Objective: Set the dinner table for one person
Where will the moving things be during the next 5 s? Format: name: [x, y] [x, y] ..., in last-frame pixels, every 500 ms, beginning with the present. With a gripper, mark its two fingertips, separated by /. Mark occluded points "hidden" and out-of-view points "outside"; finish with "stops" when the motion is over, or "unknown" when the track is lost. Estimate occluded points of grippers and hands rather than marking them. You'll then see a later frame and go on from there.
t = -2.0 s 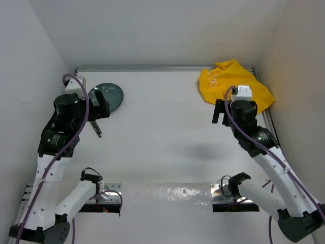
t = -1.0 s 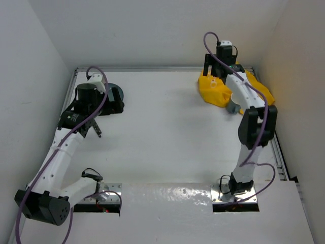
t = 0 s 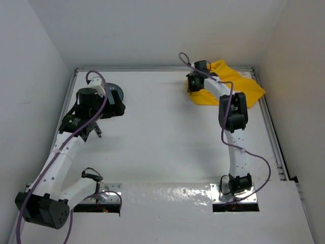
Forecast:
yellow cloth placemat: [225, 86] [156, 111] [145, 137] [146, 137] [147, 137] [154, 138] [168, 144] stops
robot's left gripper: [107, 108]/[125, 106] [101, 111]/[120, 109] [106, 128]/[124, 124] [108, 134]/[124, 128] [108, 133]/[124, 127] [109, 132]/[126, 127] [110, 133]/[126, 128] [108, 136]/[121, 130] [107, 142]/[117, 135] [107, 139]/[117, 132] [111, 133]/[112, 132]
robot's right gripper: [188, 91]/[188, 91] [157, 140]/[160, 138] [158, 138]/[169, 128] [175, 115]/[186, 111] [179, 114]/[184, 112] [202, 132]/[203, 132] [214, 143]/[223, 144] [197, 103]/[204, 101] [186, 102]/[195, 100] [185, 103]/[194, 100] [184, 102]/[190, 100]

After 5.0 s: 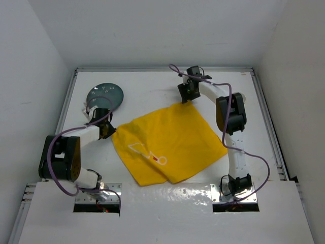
yellow cloth placemat: [169, 144] [171, 143] [172, 135] [175, 129] [175, 128] [175, 128] [175, 128] [173, 128] [172, 128] [172, 128] [173, 130]
robot's left gripper: [110, 134]/[113, 132] [111, 130]/[112, 129] [117, 106]/[117, 106] [115, 97]/[124, 96] [115, 102]/[126, 99] [117, 146]/[127, 141] [125, 148]/[133, 144] [128, 144]/[128, 144] [120, 141]/[131, 139] [130, 135]/[139, 132] [130, 139]/[139, 136]
robot's right gripper: [184, 103]/[191, 100] [191, 102]/[192, 102] [211, 101]/[211, 101] [212, 89]/[220, 89] [216, 96]/[226, 97] [218, 140]/[228, 141] [219, 141]/[228, 143] [218, 143]/[228, 144] [219, 139]/[226, 140] [211, 140]/[218, 141] [220, 148]/[225, 149]

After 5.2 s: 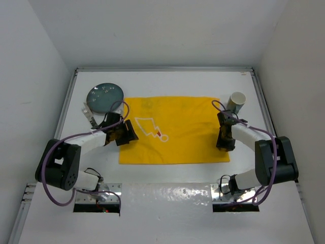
robot's left gripper: [129, 142]/[137, 139] [124, 147]/[133, 144] [127, 107]/[136, 105] [128, 109]/[137, 107] [128, 110]/[137, 108] [127, 109]/[135, 107] [124, 101]/[134, 98] [97, 95]/[113, 86] [101, 123]/[109, 112] [104, 120]/[106, 111] [105, 114]/[105, 106]
robot's right gripper: [221, 149]/[227, 151] [225, 148]/[232, 149] [212, 106]/[220, 107] [203, 107]/[211, 107] [202, 107]/[213, 106] [204, 106]/[215, 105] [206, 100]/[217, 99] [212, 96]/[229, 99] [211, 115]/[227, 119] [206, 117]/[221, 121] [206, 117]/[221, 121]

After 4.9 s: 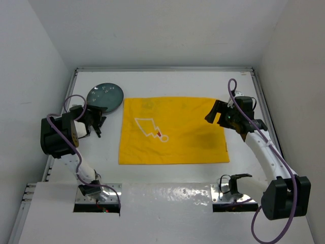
dark teal plate: [105, 98] [106, 97] [109, 97] [130, 100] [168, 119] [173, 126] stops
robot's left gripper: [105, 116]/[106, 108] [105, 110]/[105, 109] [107, 110]/[107, 110] [126, 109]/[126, 108] [155, 126]/[156, 125] [161, 129]/[161, 129] [160, 131]/[161, 130] [157, 132]/[164, 127] [141, 124]/[155, 120] [121, 124]/[138, 122] [118, 129]/[135, 127]
robot's right gripper: [206, 117]/[221, 122] [206, 118]/[221, 122] [206, 119]/[221, 123] [207, 118]/[222, 122] [208, 118]/[223, 121] [209, 119]/[224, 122] [209, 119]/[224, 122] [210, 120]/[226, 124] [219, 116]/[235, 120] [228, 111]/[241, 112] [233, 109]/[243, 110]

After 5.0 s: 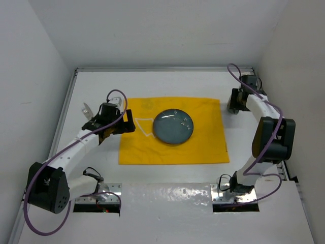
grey mug: [236, 103] [236, 102] [236, 102] [218, 95] [210, 99] [210, 101] stops
robot's left gripper: [118, 129]/[135, 127] [117, 127]/[133, 125] [117, 127]/[134, 125] [118, 127]/[134, 125] [117, 127]/[134, 125] [117, 127]/[134, 125] [117, 127]/[133, 125] [117, 127]/[133, 125] [116, 128]/[132, 125] [96, 127]/[105, 122] [88, 128]/[92, 126]
robot's right gripper: [233, 109]/[242, 110] [236, 111]/[238, 111] [236, 110]/[238, 110] [224, 103]/[226, 103] [215, 106]/[217, 105] [215, 108]/[217, 107] [215, 109]/[217, 108] [217, 110]/[219, 109] [215, 109]/[226, 104] [206, 99]/[220, 96] [202, 117]/[215, 116]

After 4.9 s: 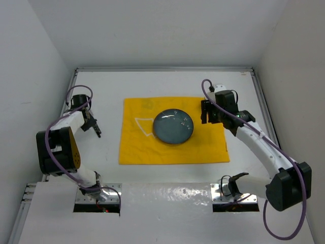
dark-handled fork: [92, 123] [92, 123] [91, 125] [91, 124] [96, 121] [139, 122] [143, 127] [143, 130] [140, 130] stops
robot's left gripper: [89, 128]/[91, 126] [90, 125]/[93, 122] [91, 126]/[93, 125] [92, 127]/[93, 127] [97, 118]/[98, 117] [141, 126]/[142, 126] [147, 132]/[148, 132] [143, 133]/[144, 132] [139, 133]/[140, 133] [131, 131]/[143, 130] [97, 118]/[106, 113]

